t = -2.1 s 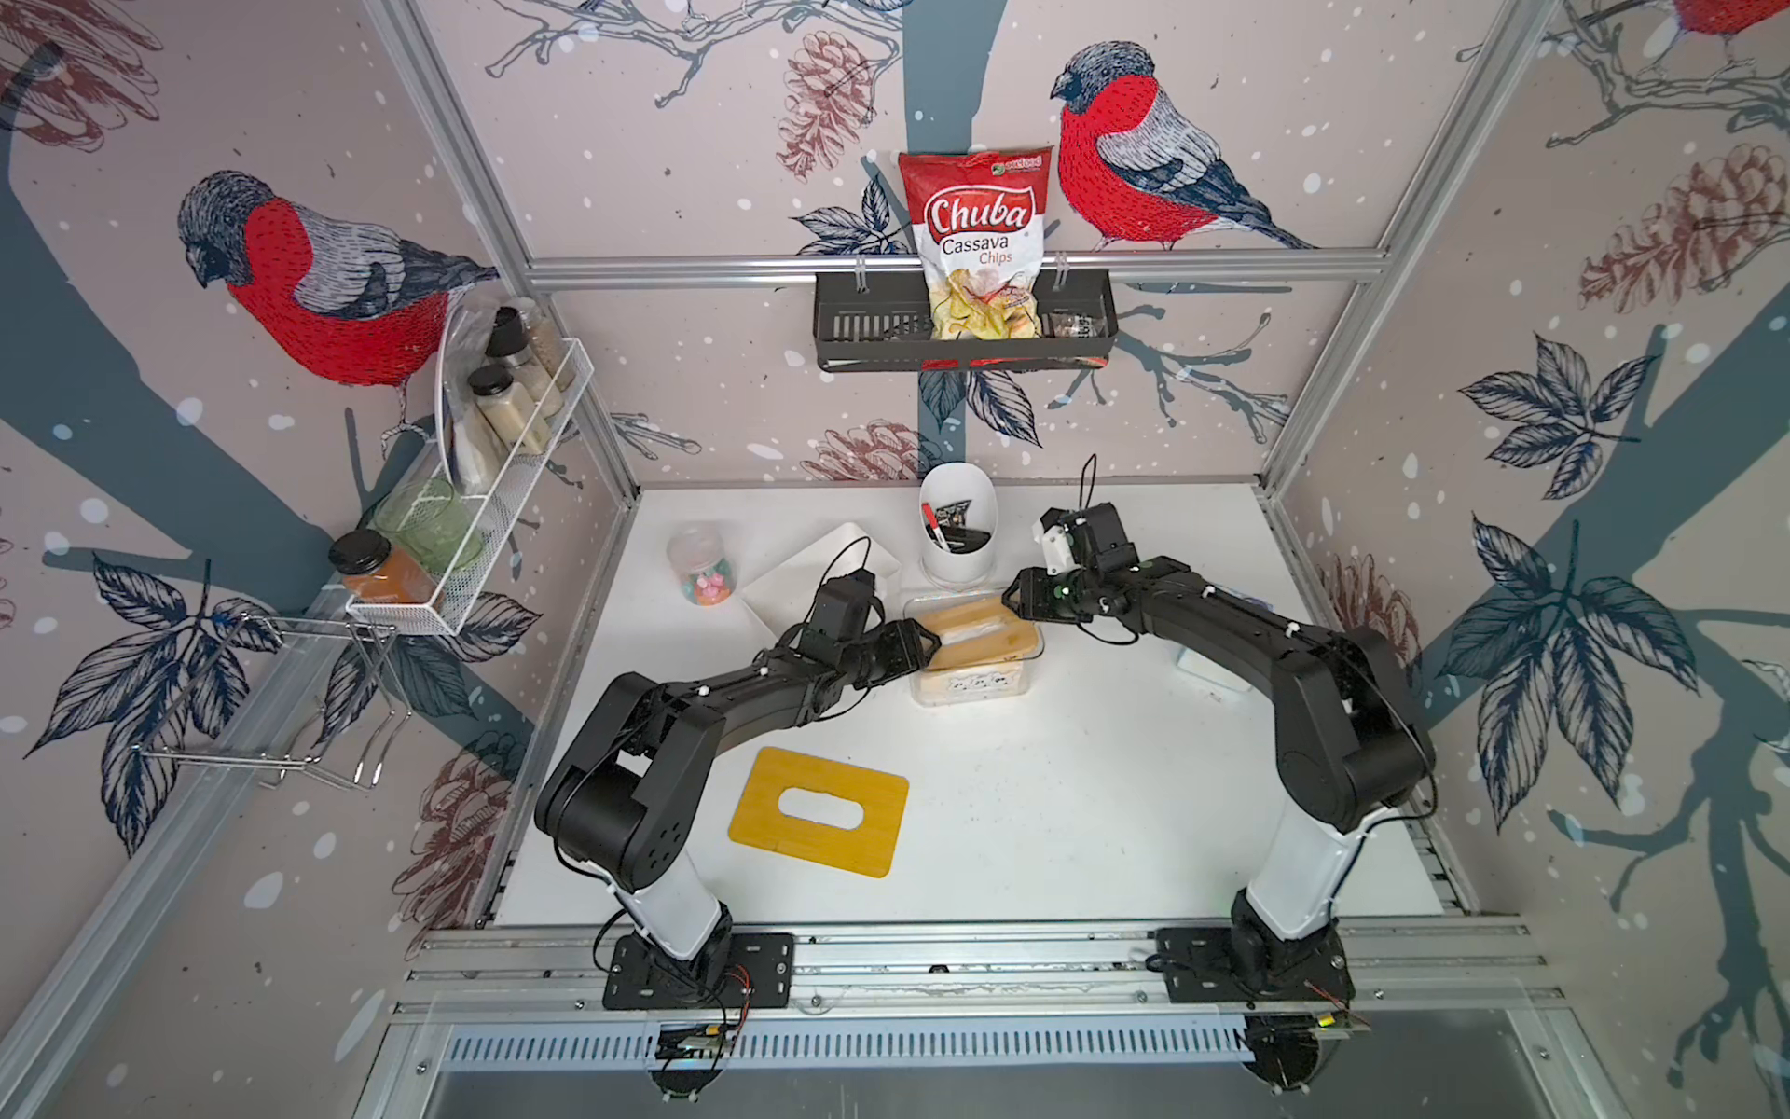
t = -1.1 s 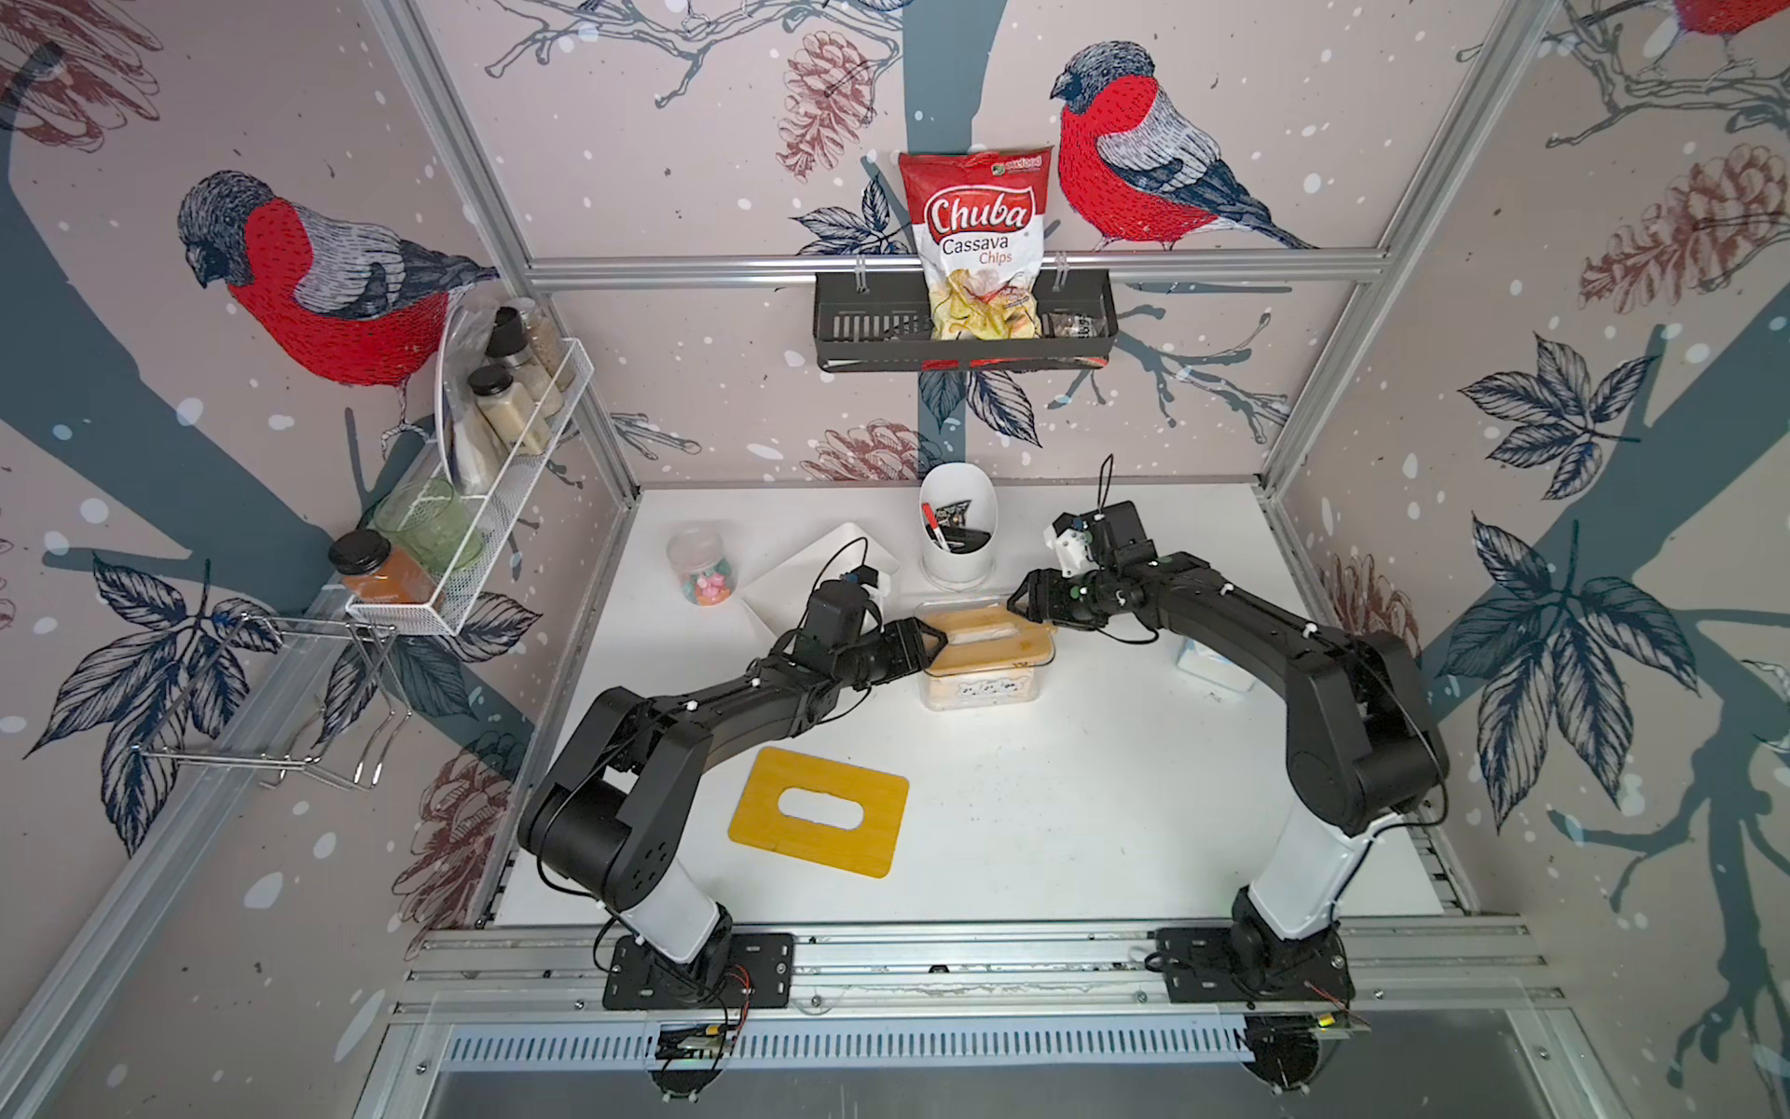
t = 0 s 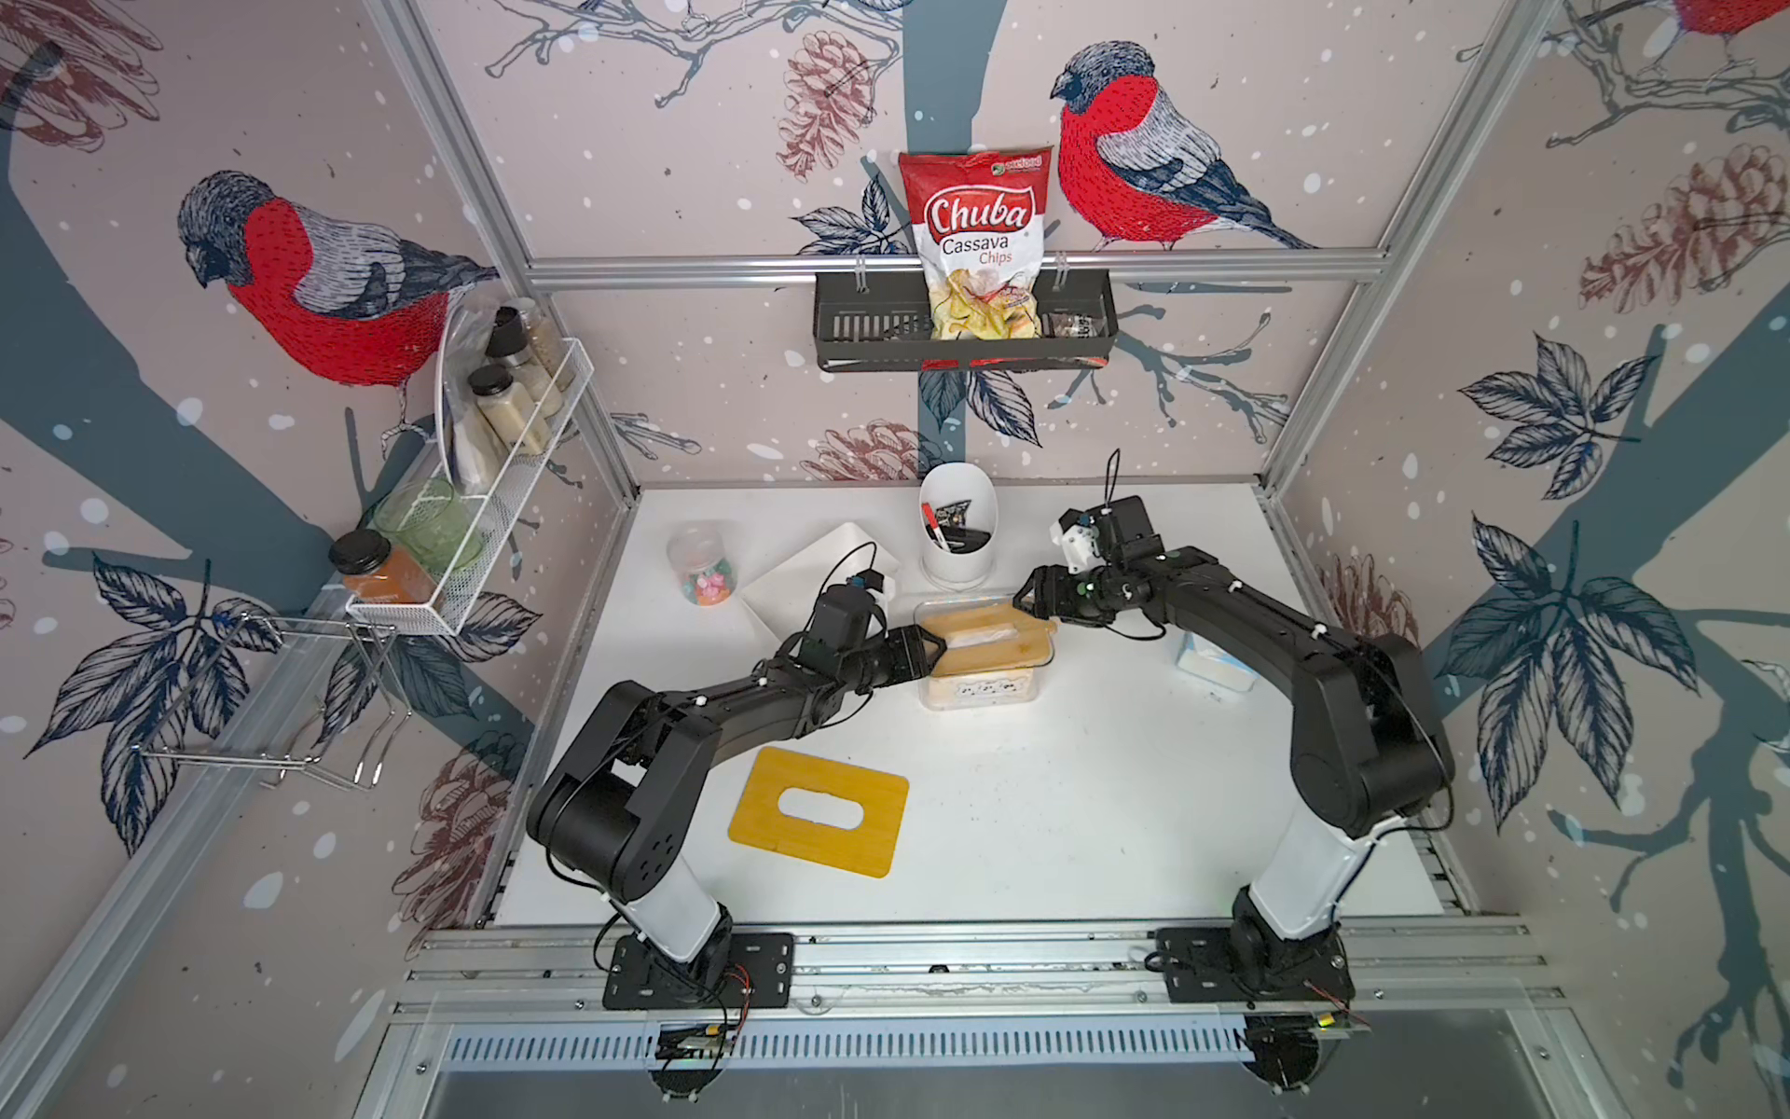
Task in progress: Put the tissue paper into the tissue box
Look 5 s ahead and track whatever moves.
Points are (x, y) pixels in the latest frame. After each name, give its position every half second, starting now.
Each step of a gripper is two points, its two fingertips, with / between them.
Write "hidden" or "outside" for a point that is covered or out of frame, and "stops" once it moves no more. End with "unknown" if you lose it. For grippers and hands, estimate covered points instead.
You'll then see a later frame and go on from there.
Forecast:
robot's right gripper: (1014, 603)/(1048, 609) (1028, 622)/(1066, 628) (1020, 634)/(1049, 637) (1016, 635)/(1045, 639) (1032, 628)/(1063, 635) (1024, 643)/(1049, 647) (1023, 646)/(1046, 647) (1022, 641)/(1055, 644) (1028, 612)/(1065, 619) (1011, 612)/(1037, 614) (1009, 614)/(1031, 614)

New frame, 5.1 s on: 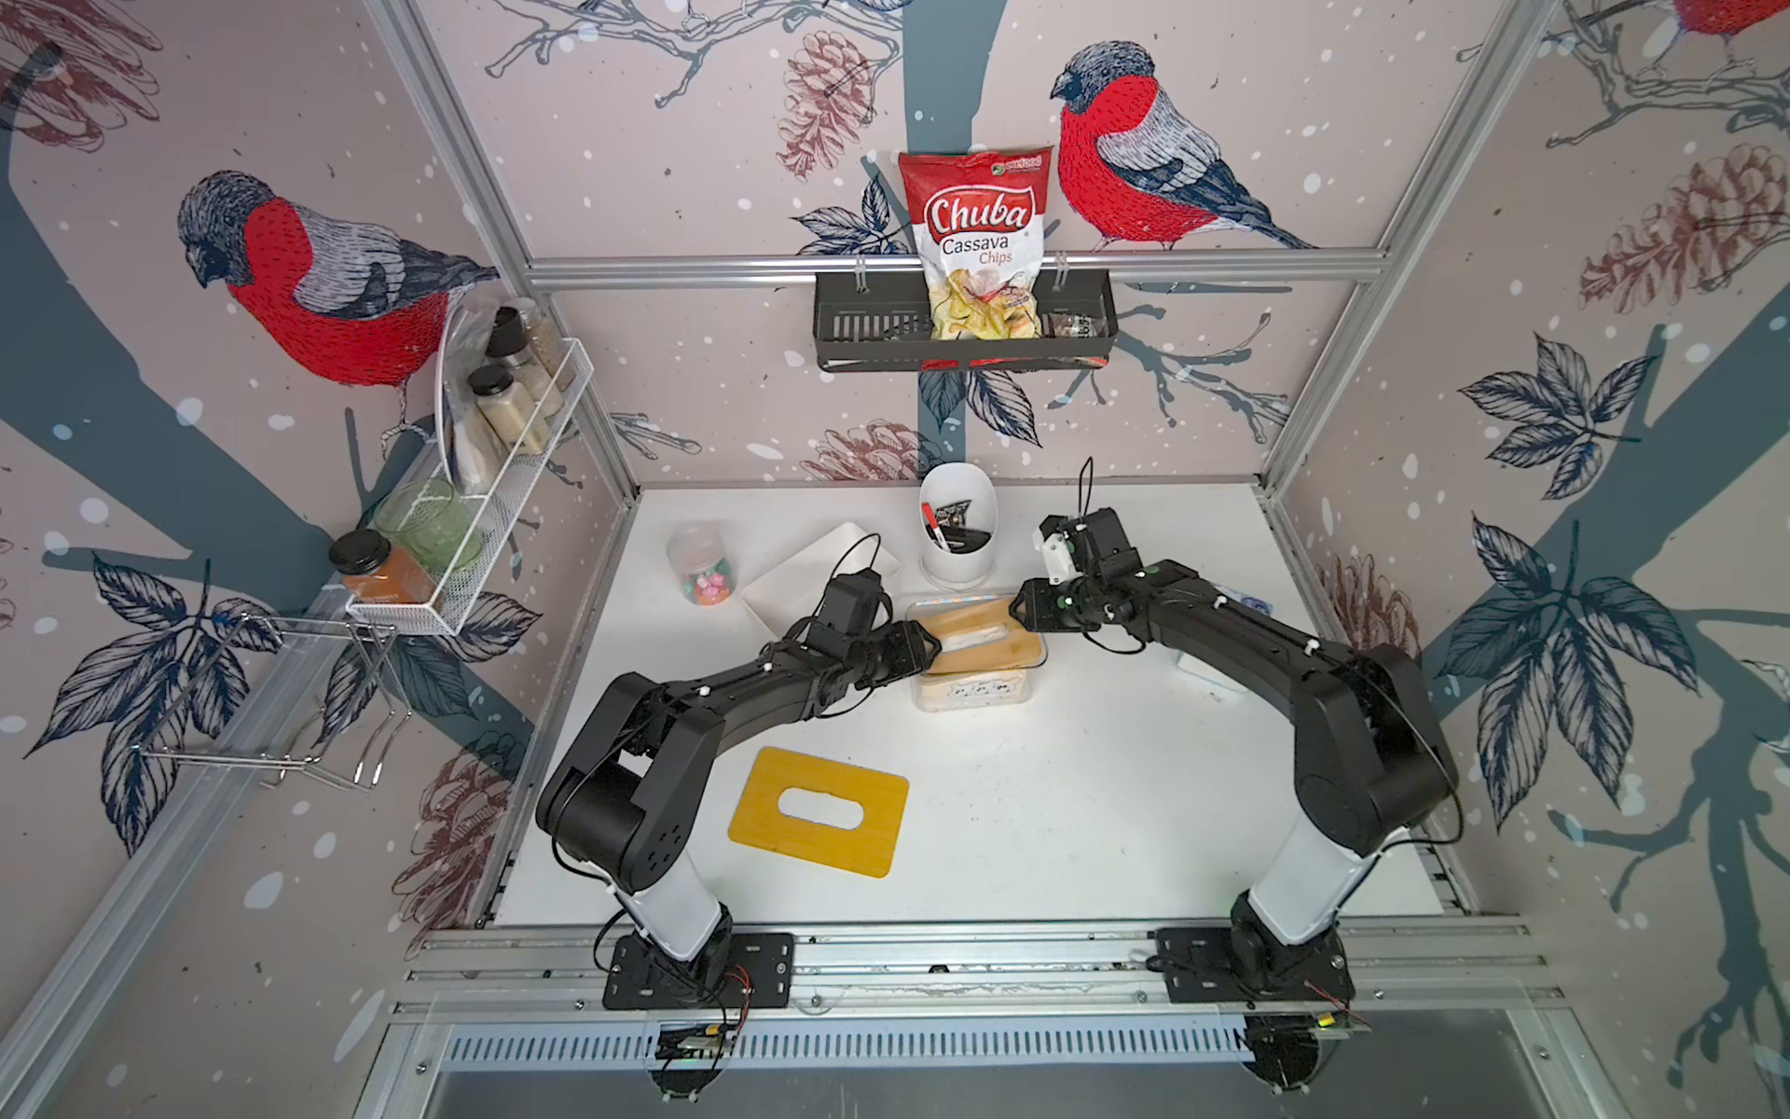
robot's left gripper: (914, 656)/(942, 646) (920, 658)/(950, 648) (923, 655)/(944, 648) (925, 650)/(940, 645) (927, 652)/(941, 647) (922, 649)/(938, 645) (904, 655)/(935, 646) (932, 607)/(961, 617) (974, 626)/(982, 642) (982, 642)/(984, 649) (980, 652)/(981, 656)
robot's right gripper: (1009, 614)/(1031, 615) (1012, 618)/(1039, 618) (1013, 619)/(1044, 620) (1015, 617)/(1051, 618) (1017, 619)/(1046, 618) (1012, 626)/(1045, 624) (1036, 606)/(1077, 608) (1039, 607)/(1083, 605) (1059, 607)/(1100, 611) stops

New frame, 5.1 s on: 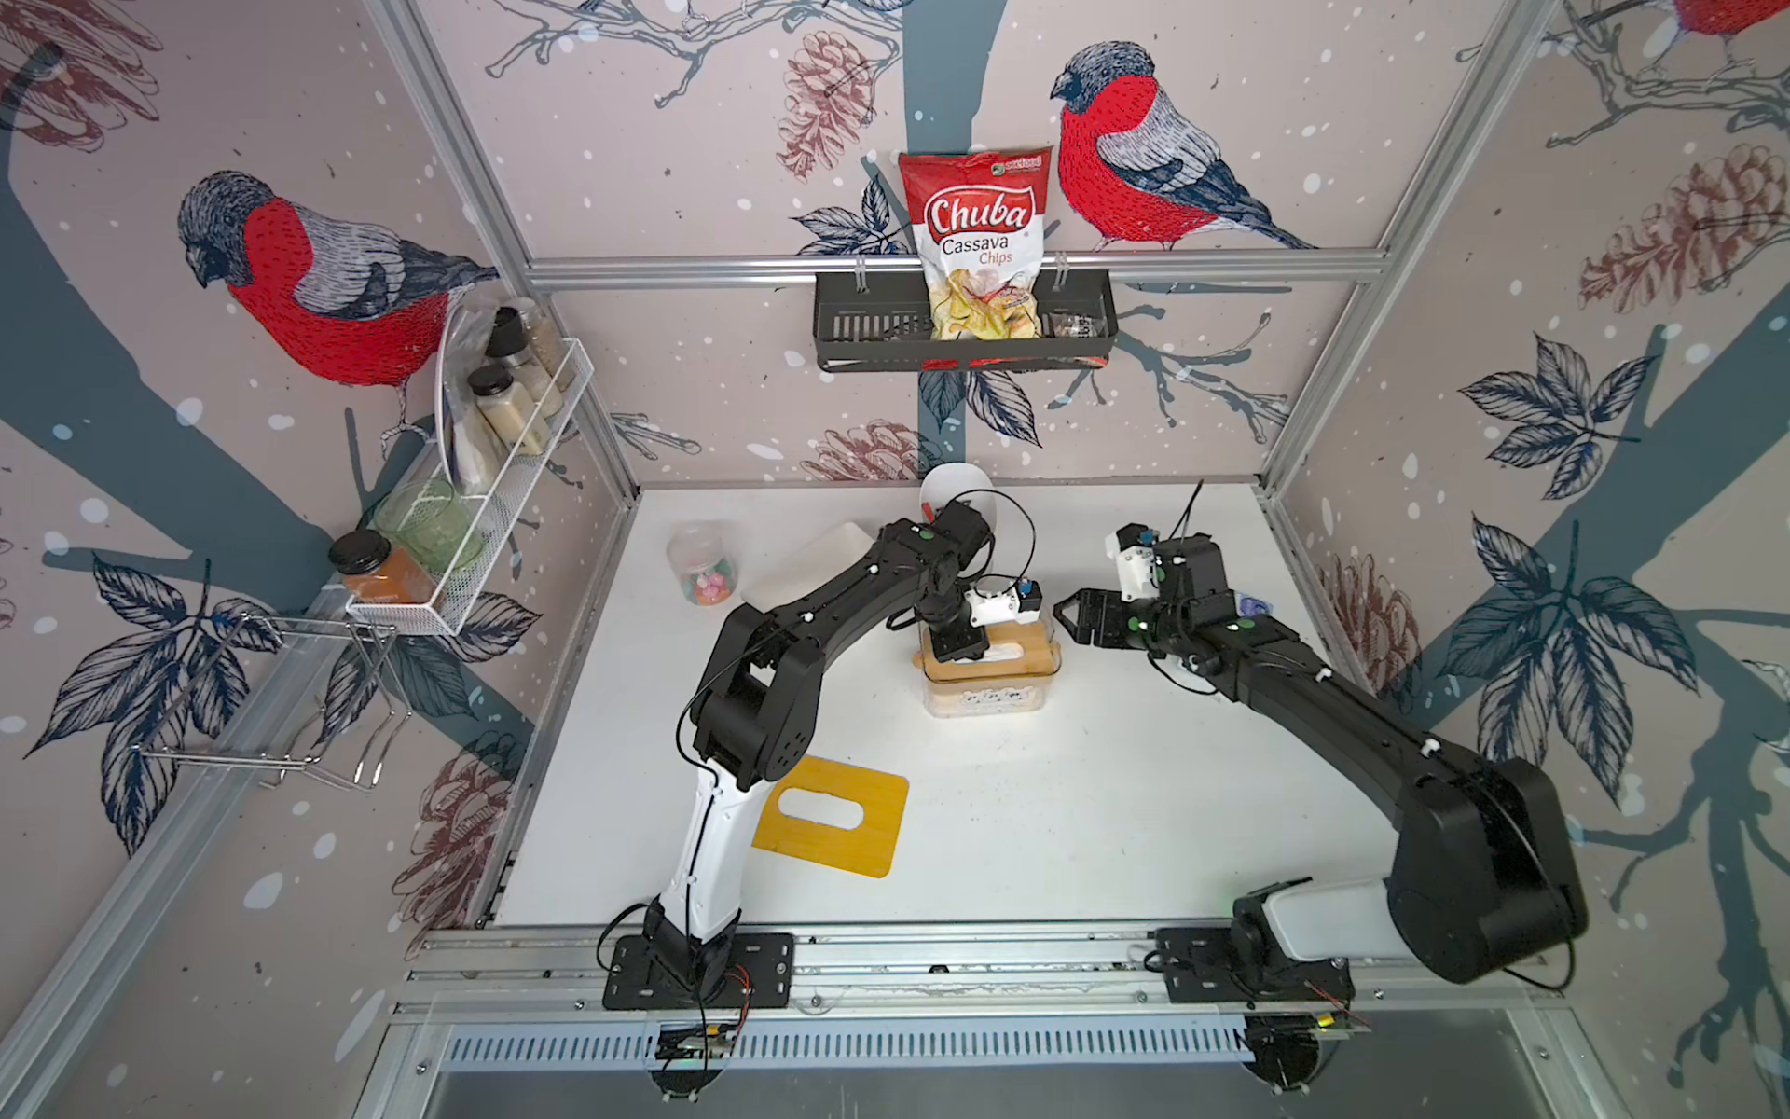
robot's left gripper: (980, 654)/(980, 658) (976, 658)/(976, 662) (981, 652)/(982, 653) (981, 650)/(981, 651) (986, 644)/(991, 657) (987, 650)/(990, 658) (988, 650)/(989, 651) (987, 639)/(988, 640) (988, 629)/(989, 630) (981, 611)/(981, 611) (986, 630)/(996, 643)
robot's right gripper: (1056, 610)/(1096, 614) (1055, 612)/(1095, 615) (1053, 614)/(1092, 617) (1053, 616)/(1093, 620) (1052, 617)/(1091, 621) (1048, 621)/(1087, 624) (1044, 622)/(1083, 625) (1042, 632)/(1082, 635) (1041, 646)/(1065, 647) stops

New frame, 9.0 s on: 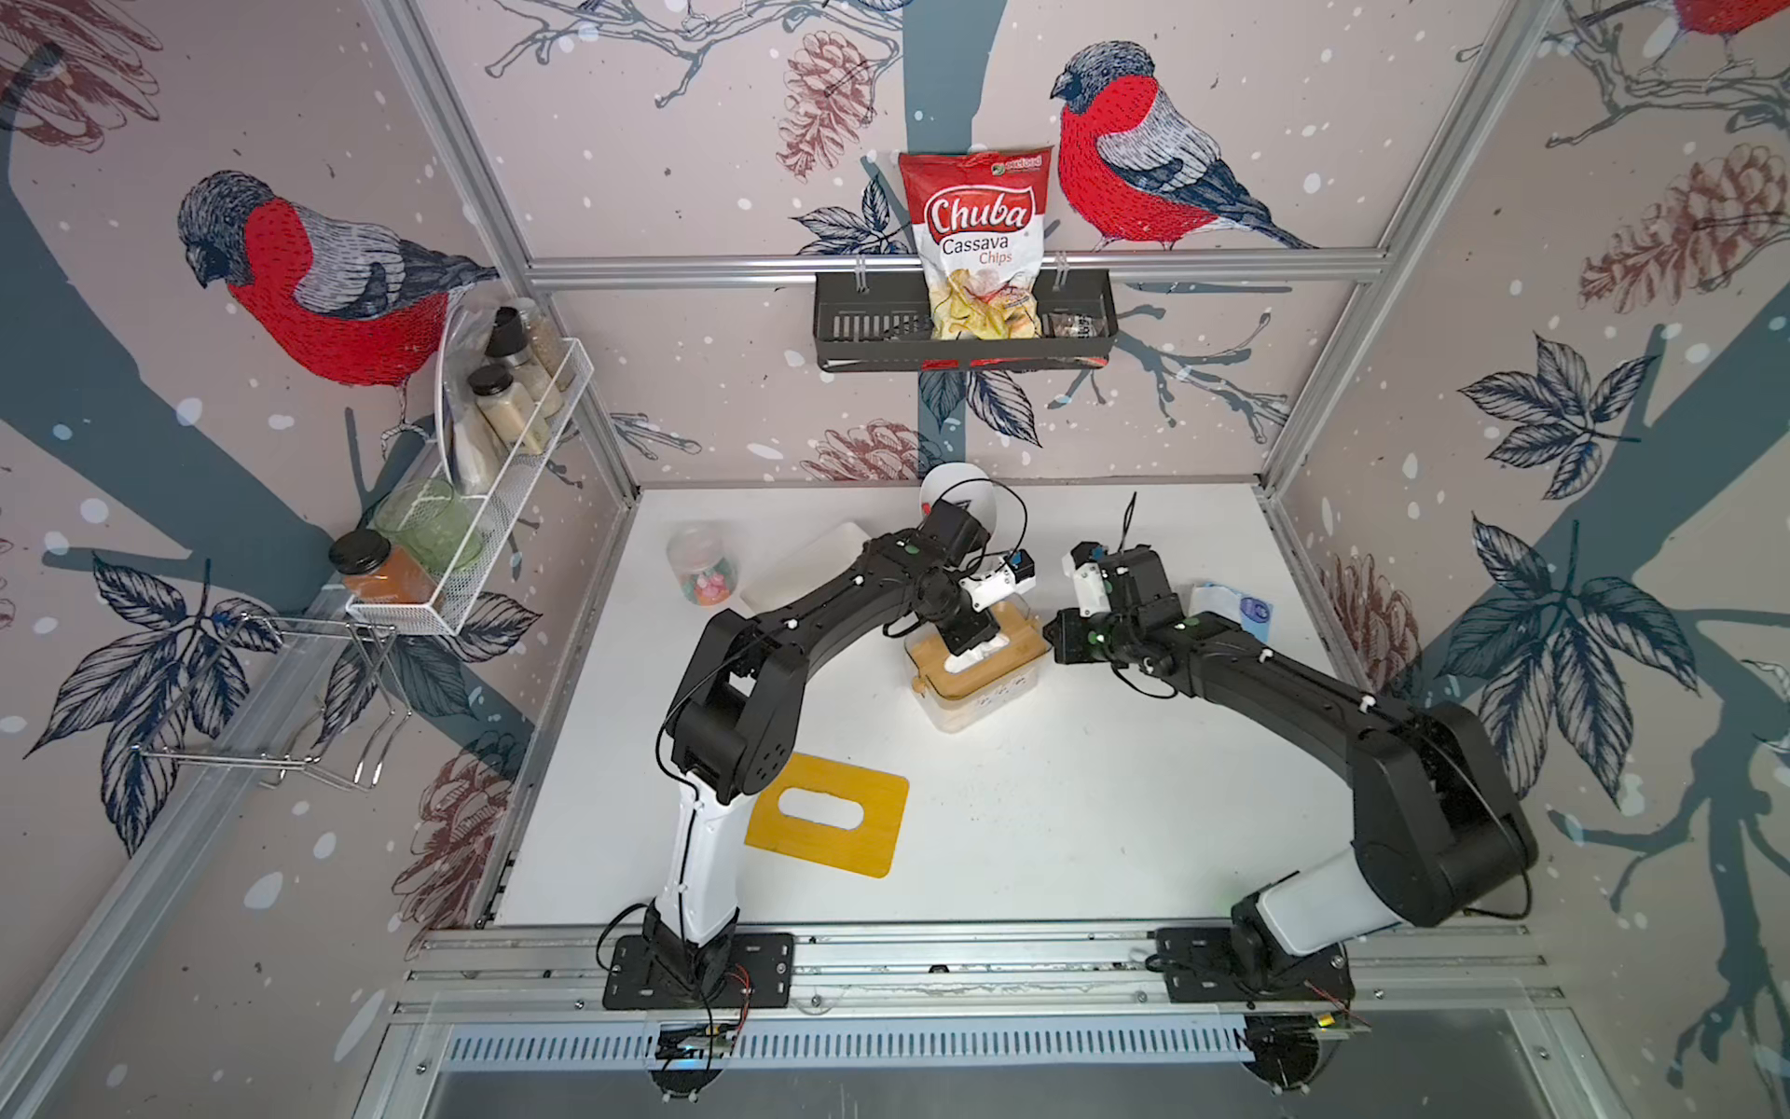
robot's left gripper: (989, 634)/(990, 635) (982, 626)/(984, 628) (971, 629)/(989, 654) (952, 618)/(974, 647) (938, 612)/(956, 632) (945, 611)/(971, 635) (938, 634)/(970, 662) (934, 639)/(947, 651) (956, 640)/(957, 641) (960, 626)/(981, 645) (946, 642)/(964, 659)

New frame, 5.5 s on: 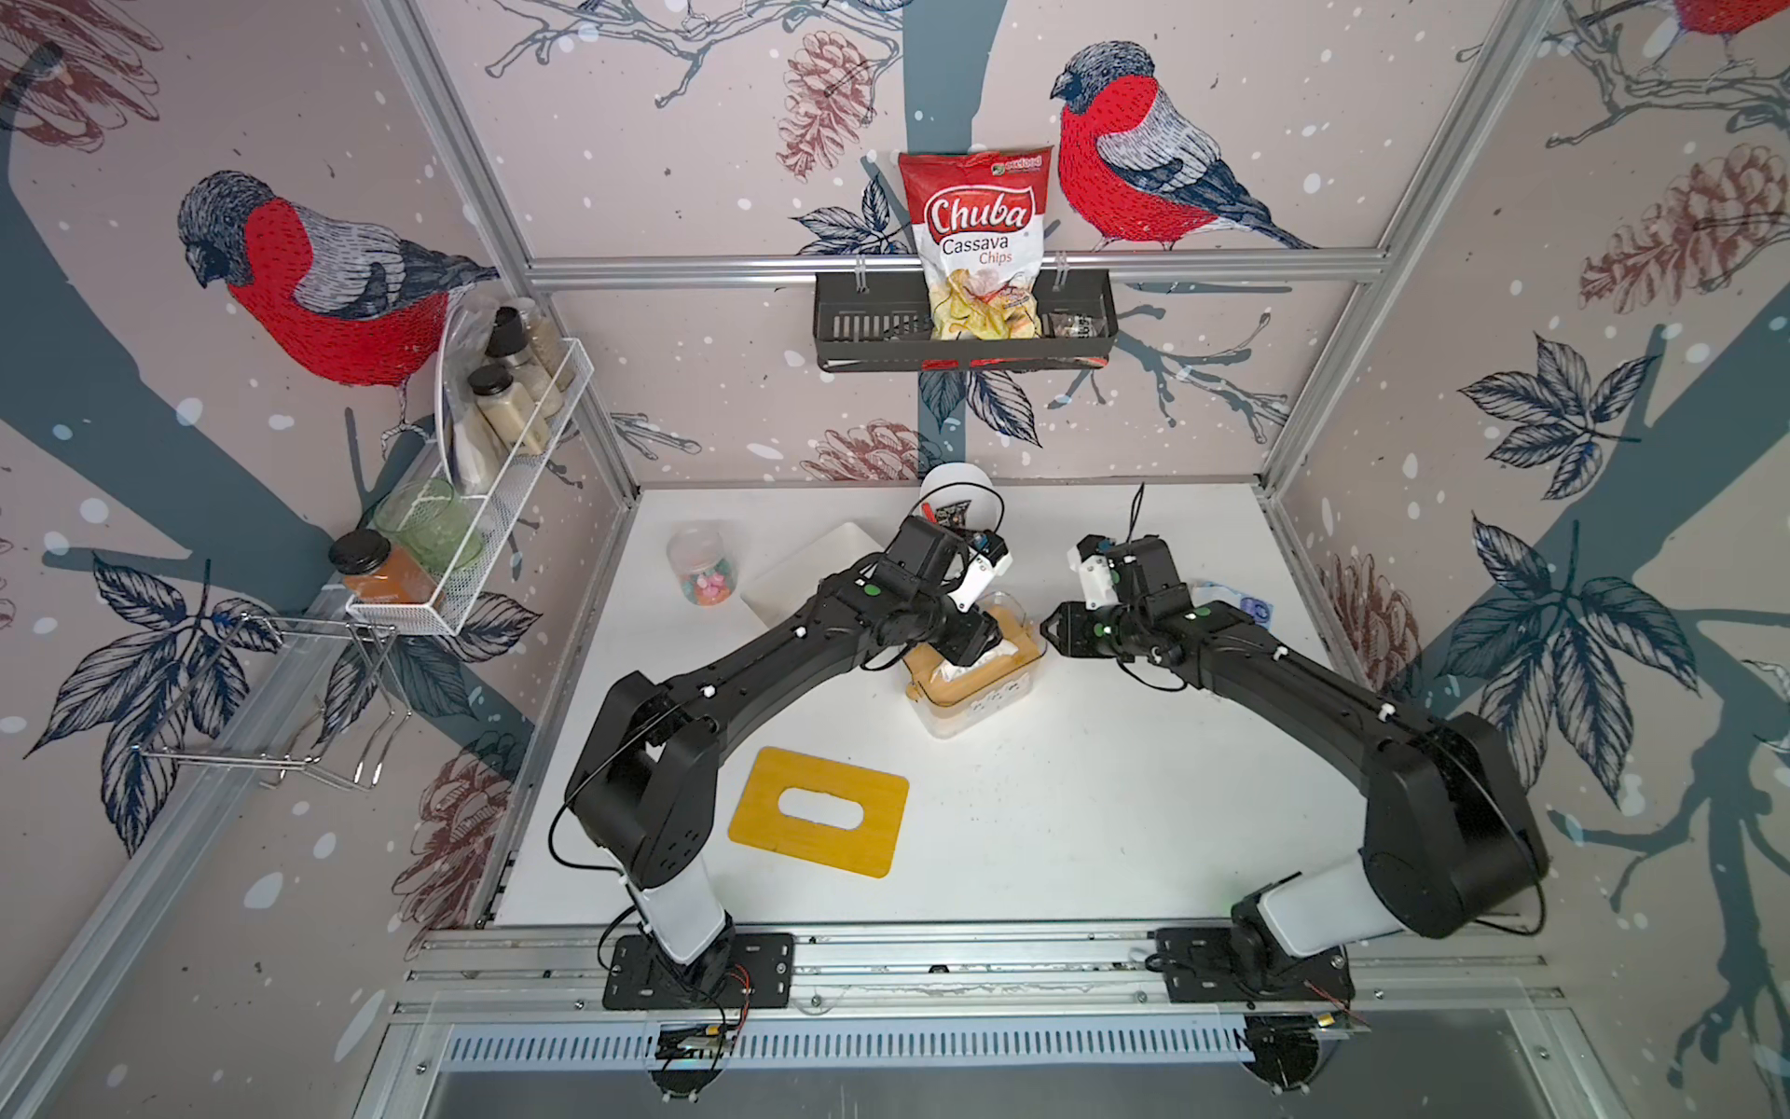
clear plastic tissue box: (973, 666) (973, 666) (973, 666) (973, 666) (975, 669) (976, 671) (976, 671) (993, 657) (1041, 597) (1058, 573) (1056, 573)
slotted bamboo lid: (973, 657) (973, 657) (973, 657) (975, 657) (978, 661) (979, 663) (979, 664) (993, 652) (1041, 590) (1060, 565) (1057, 565)
white tissue paper: (973, 669) (973, 669) (973, 669) (973, 669) (977, 672) (979, 674) (979, 674) (996, 663) (1042, 601) (1058, 576) (1056, 576)
robot's left gripper: (972, 616)/(999, 638) (995, 637)/(1013, 654) (980, 627)/(1006, 648) (986, 639)/(999, 648) (998, 649)/(1001, 652) (982, 636)/(1007, 656) (958, 649)/(987, 672) (860, 599)/(921, 617) (839, 588)/(904, 594) (820, 597)/(884, 594) (726, 614)/(776, 586)
robot's right gripper: (1041, 629)/(1058, 630) (1043, 633)/(1061, 634) (1044, 634)/(1062, 635) (1040, 633)/(1058, 634) (1039, 631)/(1057, 632) (1038, 631)/(1057, 632) (1027, 635)/(1049, 635) (1049, 619)/(1053, 619) (1113, 573)/(1116, 573) (1123, 539)/(1151, 549) (1084, 551)/(1122, 556)

